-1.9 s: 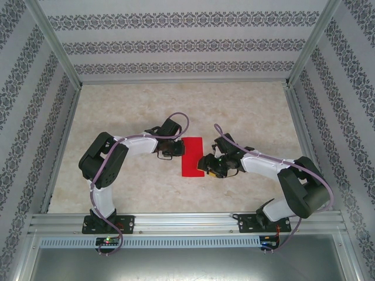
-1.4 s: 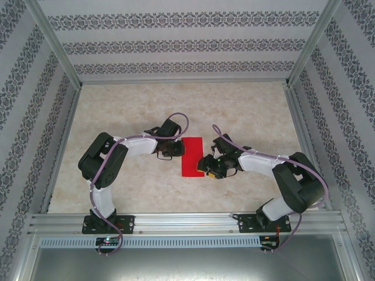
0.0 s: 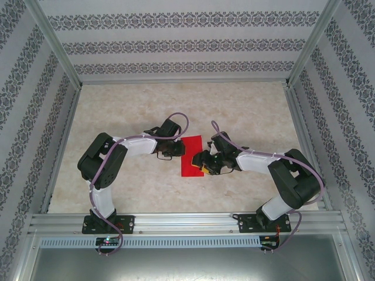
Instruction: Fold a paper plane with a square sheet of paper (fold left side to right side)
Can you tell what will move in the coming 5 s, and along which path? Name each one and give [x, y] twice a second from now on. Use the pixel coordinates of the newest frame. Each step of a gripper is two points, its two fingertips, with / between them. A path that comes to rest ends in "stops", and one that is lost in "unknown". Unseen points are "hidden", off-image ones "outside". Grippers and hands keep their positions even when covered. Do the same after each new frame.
robot's left gripper: [181, 152]/[183, 152] [171, 143]/[179, 143] [167, 160]/[175, 162] [179, 166]/[186, 169] [182, 170]/[189, 174] [181, 168]/[188, 173] [180, 166]/[188, 170] [180, 165]/[187, 170] [180, 167]/[189, 173] [191, 170]/[202, 178] [195, 169]/[202, 174]
robot's right gripper: [193, 164]/[200, 169] [194, 166]/[201, 171] [194, 165]/[202, 170] [195, 166]/[203, 171] [197, 169]/[204, 174] [196, 168]/[203, 174] [196, 167]/[202, 173] [192, 166]/[199, 172] [190, 153]/[197, 159] [189, 150]/[195, 156] [189, 150]/[195, 156]

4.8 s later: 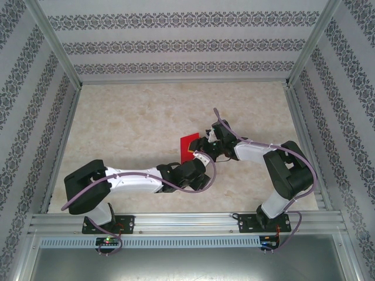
robot's left gripper: [195, 169]/[206, 177] [197, 171]/[198, 171] [191, 168]/[192, 168] [187, 165]/[187, 165] [185, 163]/[185, 164] [183, 161]/[183, 161] stops
robot's right gripper: [189, 150]/[195, 156] [189, 151]/[195, 157] [196, 139]/[205, 146] [204, 165]/[204, 165] [203, 173]/[203, 173] stops

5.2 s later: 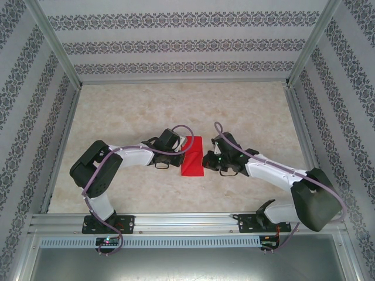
robot's left gripper: [182, 159]/[182, 159] [182, 159]/[182, 159] [182, 159]/[182, 159] [182, 159]/[182, 159] [182, 159]/[182, 159] [181, 156]/[185, 157] [188, 170]/[191, 170] [187, 171]/[190, 171] [186, 174]/[187, 174] [181, 175]/[183, 175] [184, 173]/[186, 173]
robot's right gripper: [203, 164]/[203, 164] [188, 155]/[188, 155] [186, 156]/[186, 156] [190, 161]/[190, 161] stops

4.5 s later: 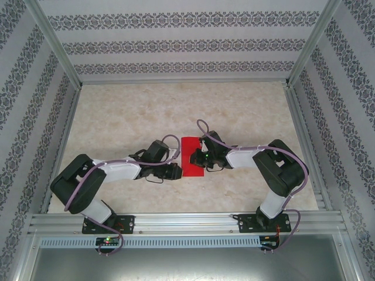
robot's left gripper: [181, 175]/[183, 176] [184, 173]/[186, 173] [185, 173]/[186, 173] [185, 173]/[186, 173] [185, 173]/[186, 173] [185, 171]/[186, 171] [185, 171]/[186, 171] [184, 172]/[185, 172] [189, 166]/[190, 166] [190, 168]/[190, 168] [185, 173]/[185, 173]
robot's right gripper: [191, 162]/[191, 162] [191, 162]/[191, 162] [194, 164]/[194, 164] [189, 167]/[189, 167] [191, 166]/[191, 166] [198, 158]/[198, 158] [209, 151]/[209, 151] [198, 155]/[198, 155] stops

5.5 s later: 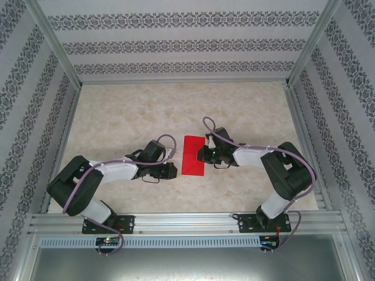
red paper sheet: [193, 155] [193, 156] [193, 155] [193, 155] [193, 155] [194, 147] [192, 129] [185, 121] [183, 123] [177, 131] [166, 144]
robot's left gripper: [176, 174]/[177, 175] [181, 158]/[188, 158] [185, 154]/[187, 155] [182, 150]/[183, 150] [182, 150]/[183, 150] [164, 144]/[179, 144] [163, 136]/[172, 135] [175, 133]/[178, 134] [179, 132]/[179, 133] [173, 139]/[173, 139] [162, 151]/[162, 151]
robot's right gripper: [198, 157]/[199, 157] [207, 152]/[218, 157] [207, 154]/[219, 159] [199, 157]/[209, 163] [189, 153]/[195, 157] [193, 149]/[193, 149] [196, 128]/[196, 128] [187, 131]/[187, 131] [186, 130]/[186, 130] [206, 134]/[215, 134] [242, 144]/[264, 148]

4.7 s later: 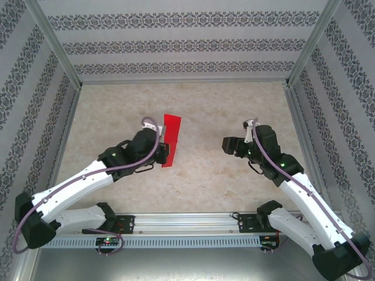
red paper sheet: [170, 140] [162, 148] [175, 157] [178, 157] [181, 157] stops
robot's left gripper: [167, 147]/[168, 147] [163, 153]/[164, 153] [179, 161]/[180, 162] [184, 160]/[190, 162] [177, 151]/[190, 151] [161, 159]/[171, 156] [165, 161]/[174, 158] [168, 161]/[177, 158] [170, 162]/[177, 159] [171, 161]/[177, 159] [173, 159]/[175, 158]
robot's right gripper: [225, 141]/[240, 142] [248, 146]/[270, 151] [253, 150]/[276, 155] [247, 152]/[270, 156] [226, 149]/[243, 152] [191, 147]/[196, 147] [188, 143]/[190, 143] stops

